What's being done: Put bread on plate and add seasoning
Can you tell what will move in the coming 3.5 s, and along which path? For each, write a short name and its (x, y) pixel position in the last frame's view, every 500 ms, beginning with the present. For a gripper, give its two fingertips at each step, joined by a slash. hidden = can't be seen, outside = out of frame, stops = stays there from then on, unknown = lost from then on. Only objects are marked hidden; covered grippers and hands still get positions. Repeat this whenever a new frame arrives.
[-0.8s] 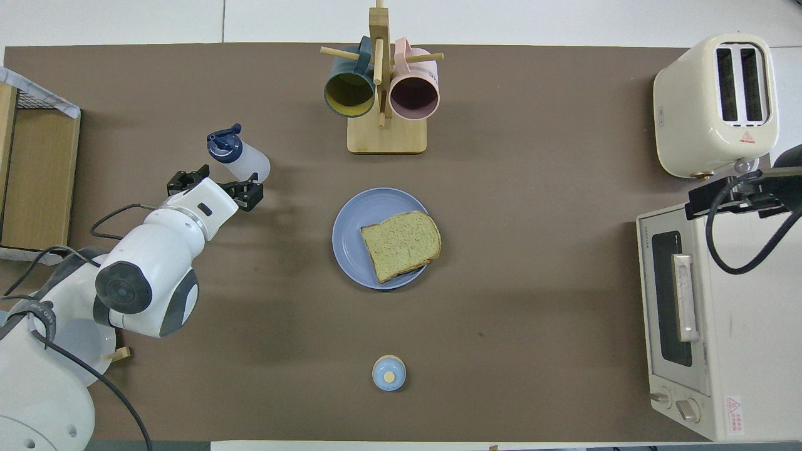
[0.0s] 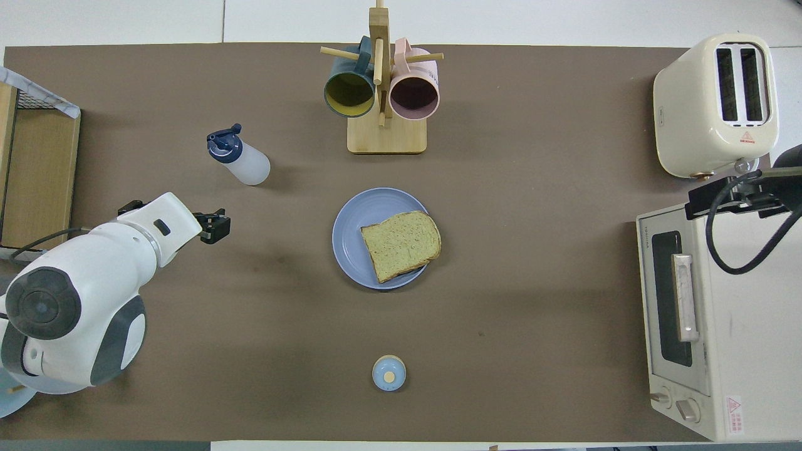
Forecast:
robot's left gripper: (212, 216)/(160, 207) (196, 216)/(139, 207) (173, 201)/(112, 196) (141, 188)/(76, 189) (99, 213)/(30, 216) (101, 222)/(34, 224) (102, 210)/(34, 210) (106, 209)/(38, 209)

